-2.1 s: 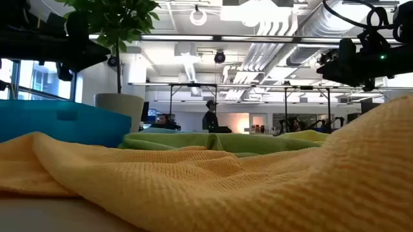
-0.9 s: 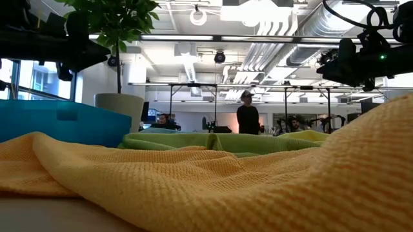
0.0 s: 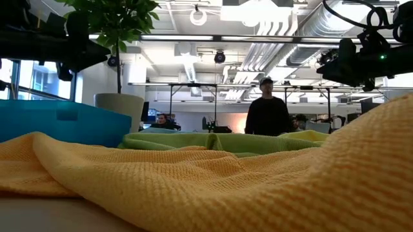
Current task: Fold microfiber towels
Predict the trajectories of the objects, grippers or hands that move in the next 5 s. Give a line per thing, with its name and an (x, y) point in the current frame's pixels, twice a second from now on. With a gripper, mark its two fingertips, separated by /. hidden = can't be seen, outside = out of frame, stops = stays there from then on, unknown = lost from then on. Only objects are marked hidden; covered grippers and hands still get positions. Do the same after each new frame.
robot's right gripper: (317, 72)/(322, 77) (317, 72)/(322, 77) (317, 72)/(322, 77) (317, 72)/(322, 77) (317, 71)/(322, 76) (321, 47)/(325, 55) (324, 40)/(327, 50) (315, 34)/(319, 43) (283, 57)/(289, 62) (270, 96)/(275, 101) (276, 122)/(280, 126)

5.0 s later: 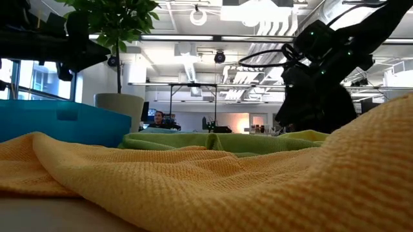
yellow microfiber towel: (302, 140) (302, 140) (302, 140) (302, 140) (302, 140) (302, 140) (302, 140) (301, 140) (299, 140) (295, 140) (288, 141)
robot's left gripper: (107, 54)/(110, 49) (107, 54)/(110, 49) (107, 54)/(110, 49) (107, 54)/(110, 49) (107, 54)/(110, 49) (107, 54)/(110, 49) (106, 54)/(110, 49) (112, 46)/(113, 39) (111, 27)/(110, 19) stops
robot's right gripper: (276, 122)/(280, 126) (261, 121)/(261, 126) (279, 140)/(280, 145) (309, 158)/(309, 162) (281, 138)/(280, 140) (318, 133)/(319, 136) (348, 137)/(348, 139) (350, 139)/(351, 139) (358, 170)/(358, 165) (315, 140)/(320, 132) (310, 116)/(316, 108)

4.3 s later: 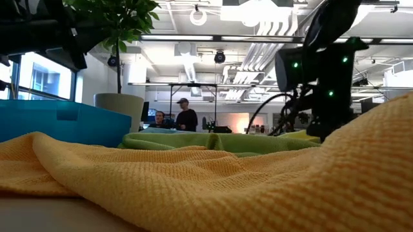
yellow microfiber towel: (298, 140) (291, 141) (283, 142) (279, 142) (279, 142) (279, 142) (279, 142) (279, 142) (279, 142) (279, 142) hidden
robot's left gripper: (111, 27)/(110, 19) (111, 27)/(110, 19) (110, 31)/(110, 23) (112, 30)/(111, 22) (103, 3)/outside outside outside outside outside (196, 73)/(192, 55) (154, 165)/(146, 168)
robot's right gripper: (325, 151)/(328, 143) (315, 134)/(321, 126) (307, 97)/(315, 90) (279, 99)/(286, 101) (369, 63)/(362, 84) outside outside outside outside (392, 91)/(385, 105) (367, 85)/(361, 99)

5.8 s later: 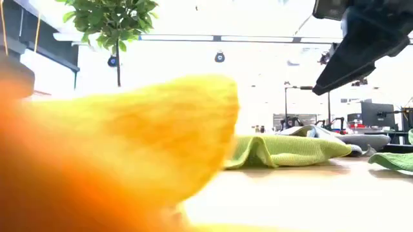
orange microfiber towel: (103, 155) (108, 163) (110, 170) stops
light green microfiber towel: (231, 149) (231, 149) (231, 149) (231, 149) (231, 149) (231, 149) (231, 149) (231, 149) (232, 150) (240, 140) (241, 139)
robot's left gripper: outside outside (23, 77)/outside (54, 83)/(36, 86) (177, 60)/(175, 55) (160, 65)/(155, 60) (153, 59)/(147, 52) (159, 58)/(155, 52) (160, 58)/(156, 52) (162, 57)/(159, 52) (161, 48)/(160, 45)
robot's right gripper: (316, 86)/(313, 93) (300, 88)/(299, 94) (299, 86)/(298, 92) (297, 84)/(296, 91) (286, 109)/(282, 113) (266, 131)/(262, 132) (266, 144)/(260, 144) (257, 146)/(257, 146) (249, 157)/(249, 156) (250, 120)/(250, 120) (245, 104)/(245, 104)

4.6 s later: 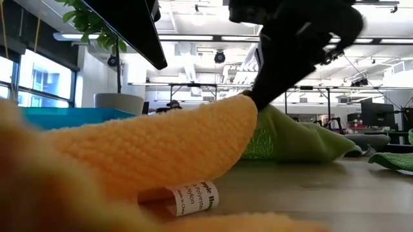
light green microfiber towel: (241, 138) (241, 139) (241, 140) (240, 140) (240, 140) (241, 140) (241, 139) (224, 135) (206, 132) (201, 129) (198, 119)
robot's left gripper: (164, 56)/(161, 51) (153, 59)/(153, 57) (172, 94)/(175, 92) (183, 140)/(187, 150) (185, 156)/(189, 164) (172, 167)/(173, 172) (165, 169)/(165, 170) (163, 84)/(163, 84) (172, 71)/(172, 71) (166, 63)/(166, 63) (173, 53)/(173, 53)
robot's right gripper: (248, 112)/(248, 112) (244, 96)/(244, 96) (227, 94)/(227, 94) (229, 118)/(229, 118) (228, 119)/(228, 119) (233, 121)/(234, 121) (236, 120)/(236, 121) (253, 84)/(251, 88) (207, 58)/(209, 63) (180, 64)/(189, 72) (177, 71)/(189, 82)

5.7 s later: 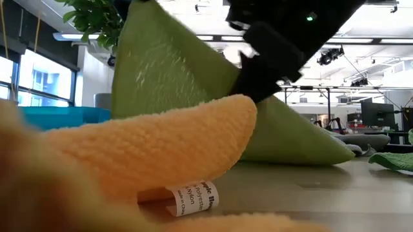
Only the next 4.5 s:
light green microfiber towel: (192, 104) (186, 105) (179, 106) (179, 108) (179, 109) (181, 107) (183, 107) (189, 102) (201, 93) (214, 82)
robot's left gripper: outside outside outside (161, 6)/(161, 6) (161, 6)/(161, 6) (158, 6)/(158, 6) (155, 8)/(155, 8) (151, 3)/(151, 3) (170, 16)/(170, 16) outside
robot's right gripper: (226, 112)/(233, 109) (260, 74)/(265, 70) (259, 106)/(265, 100) (209, 59)/(220, 62) (200, 88)/(211, 89) (238, 128)/(247, 123) (255, 137)/(260, 132) (273, 126)/(273, 126) (295, 66)/(295, 66) (275, 46)/(275, 46)

